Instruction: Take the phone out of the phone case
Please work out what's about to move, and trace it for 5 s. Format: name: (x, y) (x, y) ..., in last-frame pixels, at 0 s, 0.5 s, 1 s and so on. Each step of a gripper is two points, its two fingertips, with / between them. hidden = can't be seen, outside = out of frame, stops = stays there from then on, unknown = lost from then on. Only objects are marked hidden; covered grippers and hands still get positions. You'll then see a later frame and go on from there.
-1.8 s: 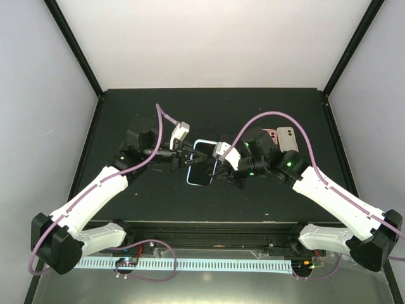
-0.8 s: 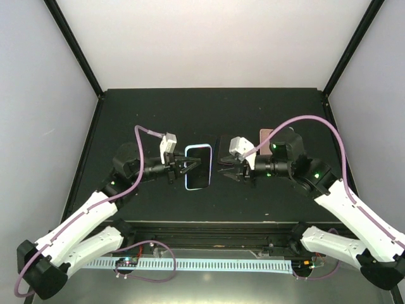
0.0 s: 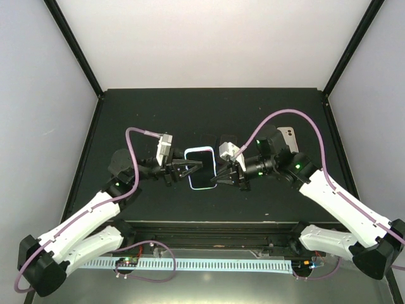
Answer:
black phone with magenta edge: (201, 168) (202, 176) (200, 178) (201, 181) (201, 181) (202, 180) (202, 179) (202, 178) (202, 180) (200, 179) (203, 176)
light blue phone case: (201, 168) (202, 176) (200, 178) (201, 181) (201, 181) (202, 180) (202, 178) (202, 177) (201, 179) (200, 179) (202, 175)
left gripper: (202, 163)/(201, 167) (201, 168)/(199, 172) (201, 172)/(199, 175) (201, 175)/(200, 178) (202, 175)/(200, 178) (202, 173)/(201, 176) (202, 172)/(201, 175) (203, 171)/(201, 174) (203, 172)/(201, 175) (201, 171)/(200, 175) (204, 168)/(202, 172)
right gripper: (211, 179)/(215, 182) (213, 186)/(217, 188) (214, 189)/(217, 192) (217, 193)/(219, 196) (217, 194)/(220, 197) (217, 194)/(220, 197) (217, 192)/(220, 195) (218, 188)/(220, 191) (216, 190)/(218, 193) (215, 189)/(217, 193) (217, 183)/(219, 187)

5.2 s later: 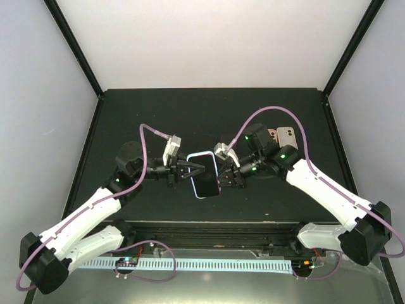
black phone with magenta edge: (204, 175) (224, 164) (243, 167) (247, 171) (248, 168) (248, 165) (249, 162) (244, 160) (227, 152) (203, 137) (188, 143)
light blue phone case: (204, 174) (223, 164) (243, 167) (247, 171) (248, 168) (249, 165) (252, 161) (255, 157) (258, 150) (262, 140) (261, 141)
left gripper: (205, 167)/(203, 171) (212, 158)/(209, 165) (226, 165)/(223, 174) (245, 175)/(246, 181) (248, 174)/(251, 179) (246, 170)/(250, 174) (244, 168)/(248, 172) (237, 166)/(242, 169) (219, 160)/(224, 162) (198, 145)/(202, 147) (185, 150)/(189, 153)
right gripper: (218, 181)/(220, 184) (234, 168)/(235, 175) (250, 171)/(251, 177) (254, 173)/(255, 178) (255, 169)/(256, 173) (256, 165)/(257, 169) (257, 161)/(258, 165) (258, 160)/(260, 164) (260, 159)/(262, 162) (264, 150)/(266, 154) (264, 150)/(266, 154)

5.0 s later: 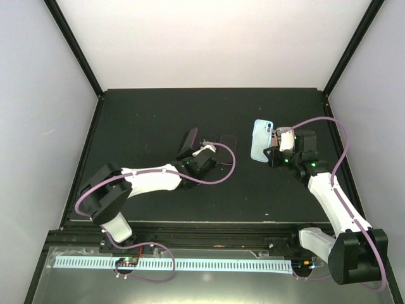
black phone with magenta edge: (187, 144) (186, 149) (185, 150) stops
light blue phone case: (261, 141) (263, 141) (264, 142) (258, 142) (252, 142) (250, 142) (252, 140) (251, 143) (250, 146) (249, 149) (250, 149)
left gripper: (184, 150)/(188, 153) (184, 156)/(186, 160) (181, 154)/(188, 155) (178, 152)/(188, 154) (176, 151)/(189, 155) (174, 152)/(190, 159) (171, 152)/(190, 160) (171, 152)/(190, 160) (171, 152)/(190, 160) (172, 152)/(191, 160) (180, 148)/(186, 160)
right gripper: (264, 150)/(266, 154) (265, 150)/(267, 154) (266, 151)/(267, 154) (261, 144)/(263, 148) (255, 139)/(258, 142) (253, 138)/(256, 141) (253, 137)/(257, 140) (252, 141)/(255, 144) (252, 148)/(255, 151) (252, 149)/(256, 153) (266, 129)/(271, 139)

